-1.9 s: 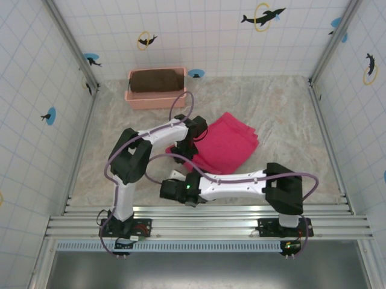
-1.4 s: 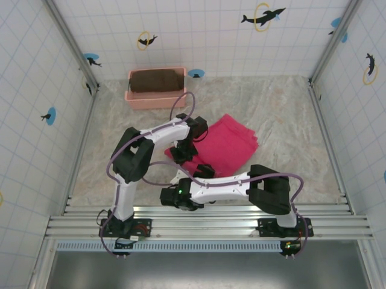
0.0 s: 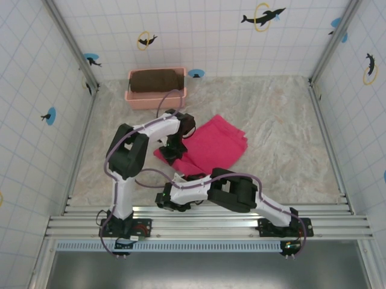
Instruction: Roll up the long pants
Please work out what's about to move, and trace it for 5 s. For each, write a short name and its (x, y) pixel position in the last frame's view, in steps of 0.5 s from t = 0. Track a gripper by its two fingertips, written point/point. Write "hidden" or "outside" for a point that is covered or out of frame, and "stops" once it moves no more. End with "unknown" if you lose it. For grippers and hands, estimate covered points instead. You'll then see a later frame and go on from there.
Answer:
bright pink long pants: (205, 147) (207, 145) (205, 145) (203, 146) (201, 146) (200, 147) (199, 148) (200, 146) (200, 147) (198, 145) (195, 143)
robot's left gripper: (170, 165)/(172, 164) (143, 155)/(161, 143) (153, 167)/(165, 153) (164, 155)/(172, 141) (170, 149)/(174, 142) (166, 150)/(168, 148) (167, 151)/(170, 150) (167, 152)/(171, 150) (167, 152)/(170, 151) (166, 154)/(169, 153) (141, 157)/(158, 144)
robot's right gripper: (204, 177)/(204, 174) (205, 178)/(207, 174) (202, 178)/(205, 174) (195, 177)/(198, 174) (192, 178)/(195, 174) (189, 184)/(202, 168) (176, 182)/(188, 163) (190, 176)/(199, 158) (191, 182)/(199, 165) (199, 173)/(200, 170) (198, 172)/(201, 169)

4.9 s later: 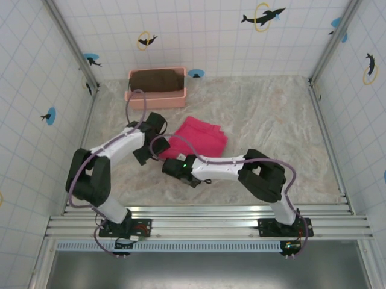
bright pink long pants: (195, 143) (194, 143) (193, 142) (192, 142) (191, 142) (190, 142) (190, 141) (186, 143) (179, 148) (179, 151) (177, 151)
robot's left gripper: (145, 161)/(163, 149) (137, 157)/(150, 141) (152, 150)/(158, 134) (160, 154)/(167, 139) (170, 149)/(175, 140) (168, 150)/(171, 146) (164, 153)/(168, 150) (163, 154)/(167, 152) (154, 162)/(158, 161) stops
robot's right gripper: (199, 173)/(201, 169) (197, 171)/(200, 168) (197, 172)/(200, 168) (196, 171)/(198, 168) (194, 171)/(197, 168) (185, 178)/(198, 163) (187, 180)/(200, 162) (194, 175)/(205, 156) (191, 177)/(199, 159) (190, 178)/(193, 161) (193, 171)/(193, 167)

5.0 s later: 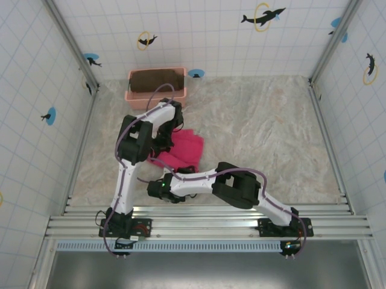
bright pink long pants: (177, 151) (176, 146) (180, 141) (181, 141) (183, 141) (186, 140) (189, 139) (189, 141) (190, 143) (190, 145) (190, 148)
robot's left gripper: (152, 161)/(157, 160) (134, 152)/(155, 145) (133, 164)/(150, 151) (150, 154)/(159, 140) (159, 150)/(167, 137) (165, 142)/(168, 139) (172, 138)/(174, 135) (170, 140)/(173, 138) (168, 143)/(171, 141) stops
robot's right gripper: (193, 171)/(193, 167) (191, 171)/(193, 165) (197, 167)/(200, 162) (196, 168)/(200, 163) (196, 168)/(199, 163) (194, 168)/(198, 163) (194, 177)/(205, 160) (192, 170)/(203, 150) (187, 171)/(194, 152) (192, 164)/(194, 149) (194, 166)/(192, 153)

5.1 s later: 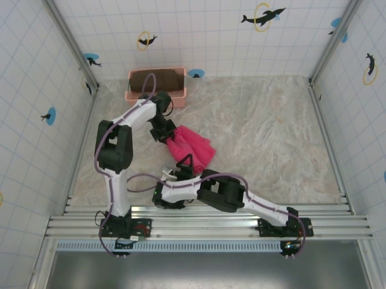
bright pink long pants: (190, 148) (191, 145) (192, 141) (193, 140) (194, 140) (193, 140) (190, 139) (188, 138) (188, 138) (186, 138) (181, 139)
robot's left gripper: (169, 145)/(173, 143) (169, 146)/(173, 144) (156, 149)/(175, 141) (158, 152)/(174, 144) (170, 145)/(182, 134) (166, 147)/(175, 134) (176, 149)/(183, 137) (182, 151)/(189, 139) (184, 143)/(189, 137) (184, 139)/(189, 136) (173, 137)/(180, 137)
robot's right gripper: (194, 165)/(191, 154) (196, 162)/(195, 158) (197, 166)/(200, 160) (199, 161)/(204, 155) (199, 160)/(203, 155) (198, 160)/(203, 154) (195, 158)/(200, 154) (192, 158)/(197, 153) (191, 158)/(196, 153) (198, 171)/(213, 158) (226, 161)/(244, 152)

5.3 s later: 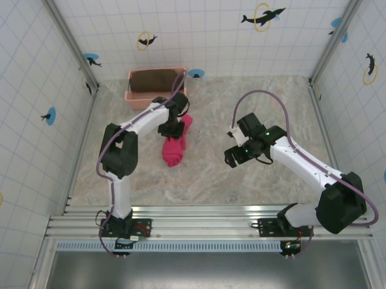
bright pink long pants: (177, 140) (172, 134) (163, 107) (155, 81) (156, 77) (157, 87) (158, 101) (162, 120) (158, 138) (151, 142) (145, 145)
light pink plastic basket: (156, 89) (156, 89) (156, 89) (156, 89) (156, 89) (157, 90) (160, 96) (165, 110) (165, 129) (159, 133) (154, 136)
rolled brown garment: (156, 81) (156, 81) (156, 81) (156, 81) (156, 81) (158, 81) (160, 87) (165, 103) (168, 122) (163, 126) (158, 128)
robot's left gripper: (170, 137)/(176, 138) (165, 127)/(172, 129) (139, 85)/(146, 84) (148, 72)/(151, 67) (158, 82)/(158, 76) (158, 97)/(157, 92) (157, 105)/(157, 99) (158, 127)/(161, 121) (153, 145)/(157, 140) (144, 147)/(150, 142) (136, 144)/(142, 140)
robot's right gripper: (226, 161)/(245, 152) (228, 157)/(247, 149) (227, 155)/(246, 147) (225, 151)/(244, 144) (227, 152)/(247, 145) (228, 152)/(248, 144) (229, 153)/(249, 145) (231, 157)/(250, 150) (231, 161)/(251, 154) (215, 141)/(215, 141) (184, 140)/(184, 140)

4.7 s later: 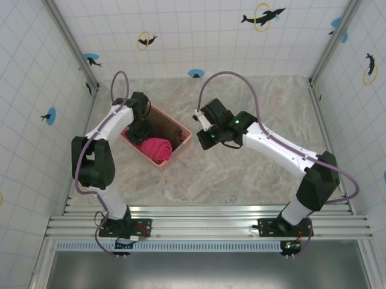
bright pink long pants: (148, 143) (144, 146) (144, 146) (144, 144) (143, 138) (141, 129) (166, 119) (171, 117) stops
light pink plastic basket: (156, 135) (153, 137) (153, 137) (153, 135) (151, 130) (148, 124) (162, 115) (165, 115) stops
rolled brown garment: (160, 127) (157, 128) (157, 128) (157, 127) (154, 122) (150, 116) (156, 107) (159, 107) stops
robot's left gripper: (141, 145)/(147, 141) (135, 147)/(140, 143) (137, 147)/(142, 142) (138, 147)/(142, 142) (139, 141)/(152, 127) (115, 116)/(126, 98) (114, 131)/(129, 118) (107, 143)/(120, 135) (110, 141)/(132, 138) (117, 136)/(138, 137) (126, 131)/(146, 135)
robot's right gripper: (201, 139)/(202, 139) (170, 140)/(170, 140) (156, 148)/(156, 148) (151, 150)/(151, 150) (158, 142)/(158, 142) (164, 139)/(164, 139) (192, 108)/(192, 107) (217, 96)/(217, 96) (267, 126)/(290, 122) (256, 138)/(277, 133) (257, 133)/(277, 129)

